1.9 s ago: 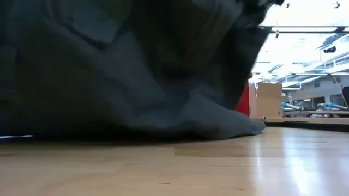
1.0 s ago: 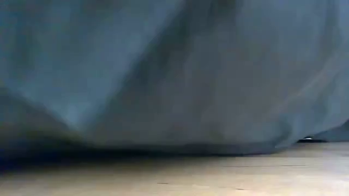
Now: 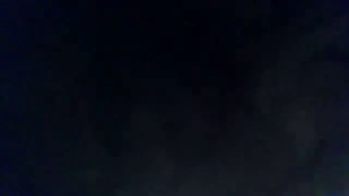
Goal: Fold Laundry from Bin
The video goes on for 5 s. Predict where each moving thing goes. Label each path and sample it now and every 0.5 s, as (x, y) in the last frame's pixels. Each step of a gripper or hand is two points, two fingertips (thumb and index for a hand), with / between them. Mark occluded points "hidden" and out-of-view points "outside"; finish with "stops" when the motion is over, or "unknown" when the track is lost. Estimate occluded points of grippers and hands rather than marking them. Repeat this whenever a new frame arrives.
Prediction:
dark grey cargo shorts: (174, 98) (134, 103) (134, 117) (162, 124) (167, 119) (158, 115) (158, 118) (178, 116) (167, 99) (147, 89) (131, 106)
robot's left gripper: outside outside outside (94, 115)/(94, 115) (92, 83)/(92, 83) (37, 87)/(37, 87) (65, 94)/(65, 94) (115, 95)/(115, 95) (107, 39)/(107, 39) outside (44, 68)/(44, 68)
robot's right gripper: (269, 59)/(268, 60) (235, 64)/(235, 65) (231, 107)/(231, 108) (276, 110)/(276, 111) (271, 100)/(271, 101) (245, 108)/(245, 109) (227, 104)/(227, 105) (252, 107)/(252, 108) (251, 60)/(251, 61) (277, 30)/(277, 31) (221, 98)/(221, 99)

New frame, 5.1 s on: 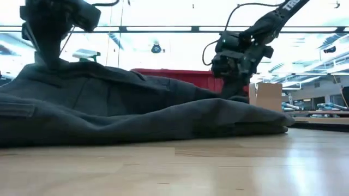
dark grey cargo shorts: (128, 110) (134, 117) (136, 122) (136, 122) (150, 123) (162, 123) (172, 124) (175, 124) (180, 124) (184, 125) (188, 126)
robot's left gripper: (52, 70)/(52, 69) (63, 77)/(68, 77) (49, 75)/(61, 74) (124, 85)/(136, 77) (110, 117)/(124, 110) (99, 91)/(108, 85) (104, 113)/(109, 109) (88, 101)/(87, 99) (84, 79)/(87, 69) (75, 98)/(77, 88) (66, 120)/(68, 111)
robot's right gripper: (219, 103)/(219, 104) (202, 87)/(204, 91) (201, 84)/(204, 92) (226, 112)/(228, 117) (272, 128)/(273, 138) (242, 115)/(243, 123) (253, 129)/(256, 134) (240, 109)/(244, 121) (237, 126)/(245, 135) (251, 77)/(260, 98) (213, 96)/(222, 107)

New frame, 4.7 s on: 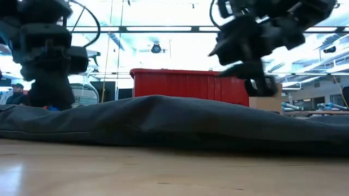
dark grey cargo shorts: (185, 125) (191, 126) (194, 126) (201, 129) (212, 130) (210, 123) (208, 116) stops
robot's left gripper: (70, 112)/(71, 103) (70, 124)/(71, 116) (125, 100)/(127, 92) (131, 89)/(138, 79) (100, 94)/(107, 85) (81, 115)/(89, 108) (106, 103)/(112, 96) (105, 82)/(110, 72) (130, 71)/(135, 61) (75, 119)/(88, 110) (60, 138)/(88, 119)
robot's right gripper: (209, 58)/(217, 77) (252, 124)/(260, 129) (237, 67)/(242, 84) (261, 121)/(263, 128) (220, 58)/(218, 71) (255, 118)/(252, 126) (204, 64)/(205, 72) (183, 34)/(180, 43) (181, 35)/(180, 43) (181, 70)/(181, 75) (175, 82)/(180, 98)

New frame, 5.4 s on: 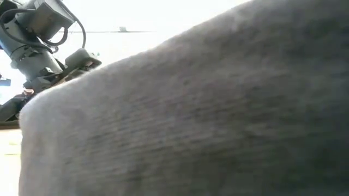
dark grey cargo shorts: (207, 114) (209, 115) (213, 115) (214, 113) (207, 109) (201, 107) (175, 96) (170, 66) (175, 63) (178, 63) (185, 80)
robot's left gripper: (65, 140)/(93, 121) (84, 134)/(106, 119) (101, 135)/(117, 124) (115, 133)/(127, 122) (129, 126)/(131, 124) (147, 91)/(148, 88) (151, 35)/(151, 34) outside outside outside (168, 35)/(169, 32)
robot's right gripper: (175, 101)/(181, 113) (164, 116)/(171, 129) (170, 120)/(178, 133) (171, 121)/(178, 132) (179, 124)/(179, 126) (173, 107)/(174, 108) (172, 33)/(172, 34) outside (191, 1)/(191, 2) outside (224, 49)/(224, 51)

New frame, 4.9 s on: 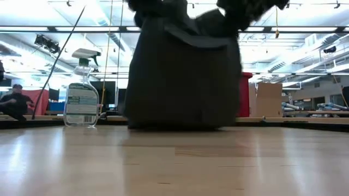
dark grey cargo shorts: (182, 75) (195, 94) (192, 112) (192, 118) (192, 118) (192, 118) (177, 119) (80, 120) (41, 114) stops
robot's left gripper: (173, 21)/(173, 19) (163, 58)/(164, 55) (163, 109)/(165, 107) (155, 114)/(166, 106) (159, 81)/(167, 72) (189, 100)/(197, 92) (176, 132)/(184, 124) (86, 134)/(89, 124) outside outside outside/(18, 11)
robot's right gripper: (212, 39)/(211, 40) (220, 66)/(221, 68) (211, 111)/(215, 115) (211, 83)/(214, 91) (212, 82)/(214, 89) (211, 83)/(215, 90) (212, 84)/(217, 91) (212, 85)/(217, 92) (212, 85)/(217, 92) (205, 69)/(209, 80) (204, 51)/(205, 66)

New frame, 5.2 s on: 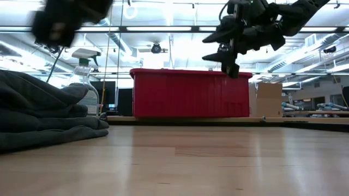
hand on the left: outside outside outside outside outside (140, 2)/(156, 16) (129, 2)/(144, 16) outside outside outside (115, 2)/(123, 15)
robot's left gripper: (101, 20)/outside (152, 38)/(156, 25) (155, 44)/(155, 36) (174, 45)/(175, 40) (181, 69)/(185, 67) (183, 85)/(186, 83) (178, 86)/(182, 85) (182, 90)/(184, 88) (174, 83)/(176, 80) (181, 85)/(186, 82) (184, 88)/(185, 88)
robot's right gripper: (203, 42)/(203, 58) (191, 29)/(192, 43) (200, 40)/(205, 47) (204, 43)/(210, 50) (214, 51)/(220, 56) (222, 55)/(229, 59) (212, 64)/(218, 69) (213, 64)/(219, 69) (213, 64)/(218, 68) (216, 64)/(222, 67) (217, 65)/(222, 68)

